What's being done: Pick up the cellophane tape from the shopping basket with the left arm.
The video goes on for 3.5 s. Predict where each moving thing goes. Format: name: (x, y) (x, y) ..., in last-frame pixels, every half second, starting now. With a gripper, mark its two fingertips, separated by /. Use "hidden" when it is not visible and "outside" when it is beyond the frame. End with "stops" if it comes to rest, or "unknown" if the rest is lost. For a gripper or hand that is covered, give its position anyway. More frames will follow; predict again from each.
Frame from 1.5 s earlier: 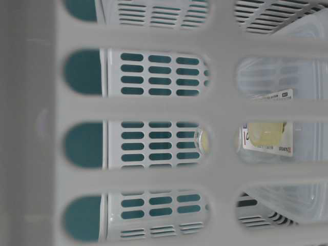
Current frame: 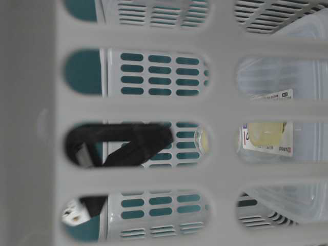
yellowish cellophane tape roll: (265, 128) (265, 128) (265, 128) (264, 129) (176, 134) (95, 139) (92, 138) (83, 132)
black robot gripper: (173, 136)/(167, 129) (233, 128)/(217, 130) (292, 120)/(268, 131) (288, 122)/(270, 128) (192, 124)/(182, 127) (104, 132)/(100, 130) (101, 130)/(97, 129) (92, 124)/(89, 123)

